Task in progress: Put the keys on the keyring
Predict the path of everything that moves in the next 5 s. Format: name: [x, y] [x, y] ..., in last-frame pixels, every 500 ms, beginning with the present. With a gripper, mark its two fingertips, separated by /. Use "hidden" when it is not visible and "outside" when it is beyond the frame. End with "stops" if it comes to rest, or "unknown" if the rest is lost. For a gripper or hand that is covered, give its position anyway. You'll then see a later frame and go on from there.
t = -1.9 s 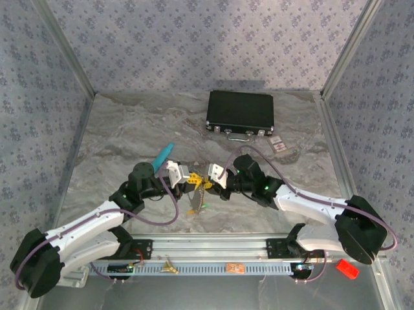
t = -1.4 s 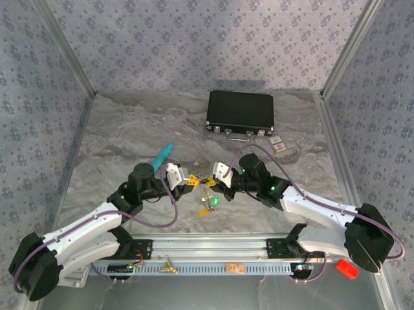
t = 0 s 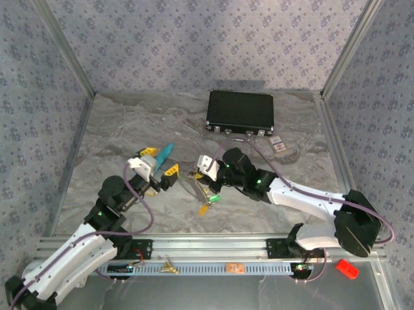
large metal keyring: [193, 186] [196, 185] [205, 187] stops
yellow-tagged key: [203, 209] [197, 206] [192, 204] [192, 204] [192, 204] [192, 204] [192, 203] [192, 203] [192, 203] [195, 202] [201, 201]
green-tagged key: [213, 200] [207, 202] [204, 205] [204, 205] [204, 205] [204, 205] [204, 205] [204, 205] [204, 205] hidden [209, 201]
robot's left gripper: [159, 151]/[178, 165] [153, 146]/[174, 154] [156, 149]/[176, 156] [155, 148]/[175, 155] [153, 149]/[174, 154] [148, 153]/[168, 153] [147, 154]/[167, 154] [147, 155]/[167, 155] [146, 154]/[166, 155] [144, 154]/[165, 155] [153, 155]/[168, 160]
robot's right gripper: [195, 175]/[195, 175] [209, 166]/[210, 166] [232, 176]/[233, 176] [241, 182]/[243, 175] [214, 183]/[220, 181] [201, 202]/[206, 201] [201, 202]/[206, 201] [202, 203]/[206, 202] [201, 202]/[204, 202] [205, 200]/[205, 200] [210, 192]/[210, 192]

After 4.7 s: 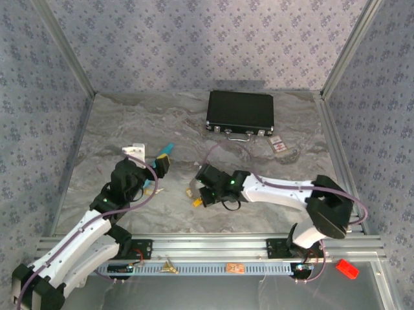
large metal keyring: [204, 185] [207, 185] [203, 192] [200, 197] [200, 195] [203, 194] [205, 193] [204, 193] [203, 193] [201, 192] [200, 190]
yellow-tagged key: [197, 202] [203, 201] [197, 210] [196, 213] [195, 213] [196, 213] [195, 212] [194, 212] [194, 212] [195, 212] [197, 209]
green-tagged key: hidden [209, 201] [204, 207] [200, 210] [199, 210] [200, 210] stops
robot's left gripper: [144, 153]/[164, 155] [168, 160]/[174, 165] [194, 188]/[195, 192] [199, 197]/[199, 201] [201, 199]/[201, 201] [202, 200]/[202, 200] [201, 197]/[201, 197] stops
robot's right gripper: [206, 196]/[206, 196] [212, 191]/[213, 191] [208, 195]/[208, 195] [205, 198]/[205, 198] [203, 200]/[204, 200] [203, 203]/[204, 194] [212, 205]/[213, 197] [206, 202]/[207, 197] stops

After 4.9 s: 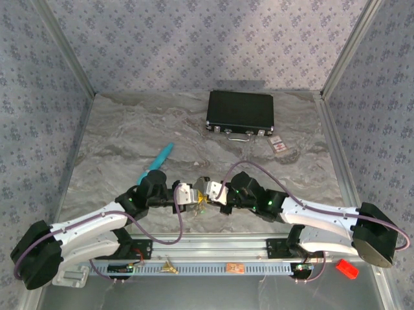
large metal keyring: [200, 191] [199, 188] [194, 176] [155, 163] [142, 162] [138, 163] [137, 163] [138, 164] [140, 163] [168, 170] [186, 187]
yellow-tagged key: hidden hidden [153, 192] [153, 192] [153, 192] [153, 192] [153, 192] [156, 198] [171, 216] [203, 203] [214, 208]
yellow-tagged key: [196, 212] [199, 198] [194, 183] [154, 163] [141, 155] [141, 157] [139, 159] [140, 161] [146, 159] [171, 168] [187, 187]
green-tagged key: [201, 211] [202, 196] [200, 171] [155, 164] [140, 176] [138, 163] [136, 160] [136, 162] [139, 181] [160, 181] [177, 191]
red-tagged key: hidden hidden [196, 188] hidden [133, 183] hidden hidden hidden hidden [164, 187] [190, 196]
robot's left gripper: [202, 197]/[202, 197] [198, 187]/[198, 187] [184, 162]/[184, 162] [141, 145]/[141, 145] [125, 150]/[125, 150] [125, 153]/[125, 153] [125, 154]/[125, 154] [125, 154]/[125, 154] [129, 154]/[129, 154] [158, 158]/[158, 158] [184, 174]/[184, 174]
robot's right gripper: [205, 198]/[205, 197] [221, 181]/[225, 174] [218, 174]/[224, 168] [180, 181]/[185, 174] [163, 197]/[162, 189] [156, 196]/[154, 188] [156, 195]/[154, 190] [154, 194]/[154, 194] [177, 212]/[177, 212] [204, 205]/[204, 205] [214, 205]/[214, 205]

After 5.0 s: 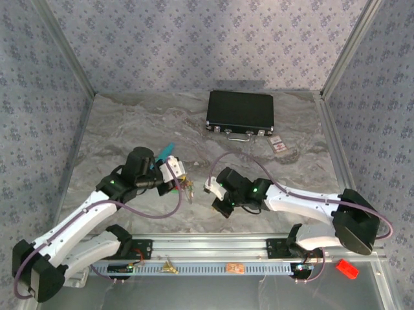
yellow-tagged key: [187, 187] [190, 189] [193, 192] stops
green-tagged key: [177, 191] [183, 192] [189, 194] [193, 196] stops
robot's left gripper: [184, 175]/[184, 175] [187, 181]/[187, 181] [189, 183]/[189, 183] stops
robot's right gripper: [214, 205]/[214, 205] [214, 198]/[214, 198] [213, 194]/[217, 190] [216, 199]/[221, 196] [219, 203]/[223, 199] [213, 200]/[216, 195] [211, 197]/[215, 192] [208, 197]/[211, 192] stops

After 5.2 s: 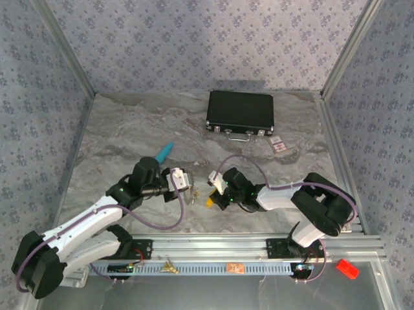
large metal keyring: [190, 187] [190, 187] [192, 190] [195, 190] [196, 191] [195, 191] [195, 191] [194, 191] [195, 193] [196, 194] [197, 196]
yellow-tagged key: [210, 201] [210, 196] [216, 191] [210, 187] [204, 186] [202, 184] [200, 182] [199, 184] [200, 185] stops
yellow-tagged key: [196, 194] [195, 194] [197, 196] [198, 199] [197, 204] [196, 203] [194, 202] [196, 197] [198, 198] [199, 200] [200, 203]
green-tagged key: [193, 196] [193, 196] [196, 198] [198, 199] [198, 201] [197, 200] [196, 199] [195, 198] [197, 200] [198, 202] [200, 205]
red-tagged key: [193, 200] [193, 200] [195, 203] [197, 201] hidden hidden hidden [195, 202] [196, 204] [198, 206] [200, 209]
robot's right gripper: [210, 196]/[211, 195] [210, 193]/[210, 193] [215, 189]/[215, 189] [208, 188]/[208, 188] [202, 186]/[202, 186] [200, 185]/[200, 185] [200, 182]/[200, 182] [200, 182]/[201, 181] [205, 181]/[207, 175] [202, 191]/[202, 187] [201, 189]/[201, 189]

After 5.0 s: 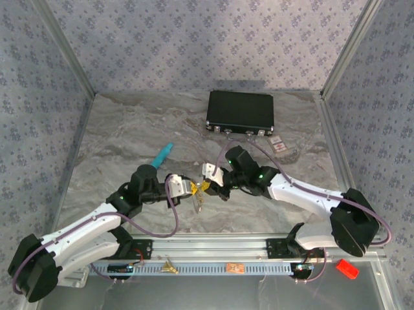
yellow-tagged key: [200, 203] [200, 203] [200, 203] [201, 201] [201, 201] [198, 202] [197, 205] [210, 201] [203, 203] stops
green-tagged key: [200, 205] [200, 205] [200, 205] [201, 203] [200, 203] [198, 204] [198, 201] [190, 196] [201, 200] [196, 199] [200, 202]
robot's right gripper: [201, 189]/[201, 189] [201, 191]/[201, 186] [199, 190]/[199, 186] [201, 187]/[201, 186] [202, 186]/[202, 186] [199, 188]/[199, 188] [203, 188]/[204, 182] [202, 186]/[203, 180] [200, 183]/[200, 183] [198, 185]/[198, 185] [199, 187]/[199, 187]

